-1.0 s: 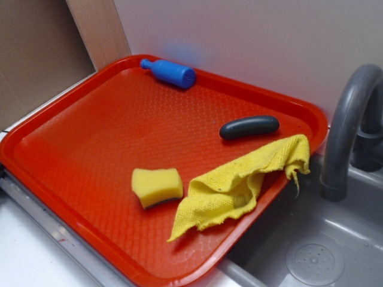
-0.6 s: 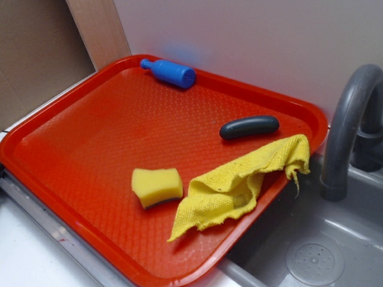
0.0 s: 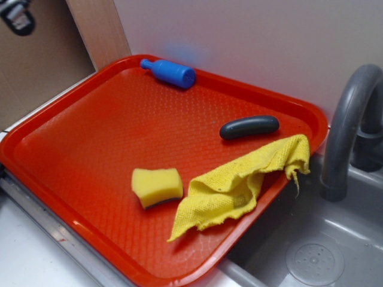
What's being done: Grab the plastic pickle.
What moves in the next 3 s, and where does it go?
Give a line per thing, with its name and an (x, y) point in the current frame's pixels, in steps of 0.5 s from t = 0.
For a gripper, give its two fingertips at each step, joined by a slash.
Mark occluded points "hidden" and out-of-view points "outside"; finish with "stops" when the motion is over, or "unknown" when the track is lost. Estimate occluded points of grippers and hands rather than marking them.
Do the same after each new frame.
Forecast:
dark green plastic pickle: (250, 127) (250, 127) (250, 127) (250, 127) (252, 129) (203, 84) (147, 28)
robot's right gripper: (3, 2)/(18, 19) (125, 18)/(140, 40) (198, 78)/(213, 107) (236, 117)/(249, 148) (242, 130)/(252, 153) (198, 90)/(212, 108) (93, 10)/(112, 15)

